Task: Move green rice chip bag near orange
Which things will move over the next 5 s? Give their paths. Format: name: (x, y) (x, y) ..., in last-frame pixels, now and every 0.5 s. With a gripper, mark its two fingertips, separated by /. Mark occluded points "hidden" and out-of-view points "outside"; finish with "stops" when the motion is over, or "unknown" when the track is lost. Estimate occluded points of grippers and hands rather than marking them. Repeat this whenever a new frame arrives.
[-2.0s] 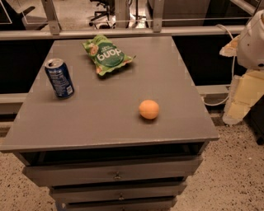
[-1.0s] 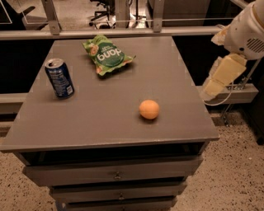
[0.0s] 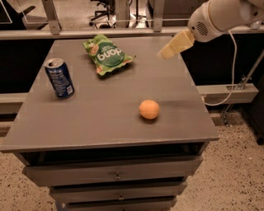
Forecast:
robot gripper: (160, 56)/(163, 53) (140, 46)/(145, 43) (133, 45)/(138, 42) (129, 47)/(134, 43) (119, 51)/(124, 46) (110, 55)/(115, 49) (101, 55)/(106, 49) (96, 57)/(103, 50) (94, 62)/(102, 53) (97, 63)/(101, 57) (100, 63)/(102, 58)

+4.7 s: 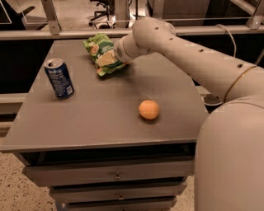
green rice chip bag: (107, 55) (108, 55) (111, 54) (115, 53) (120, 53) (126, 54) (132, 59) (137, 67) (137, 73) (138, 77) (141, 81)
orange: (149, 110) (149, 110) (149, 110) (149, 110) (149, 110) (149, 110) (149, 110) (149, 110) (149, 110) (150, 111) (152, 117)
robot gripper: (97, 63)/(101, 59) (101, 62)/(103, 58) (104, 60)/(106, 56) (107, 58)/(110, 55) (112, 58)/(114, 55) (117, 59)/(119, 56) (122, 64)/(124, 61) (126, 71)/(128, 68) (126, 77)/(128, 73) (125, 80)/(128, 75) (122, 81)/(129, 73)

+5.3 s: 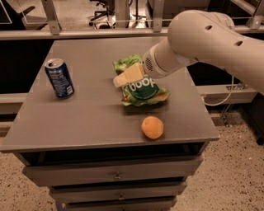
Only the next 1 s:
orange: (153, 127) (140, 134) hidden
robot gripper: (115, 83)/(127, 69) (116, 81)/(128, 67) (118, 77)/(130, 64)

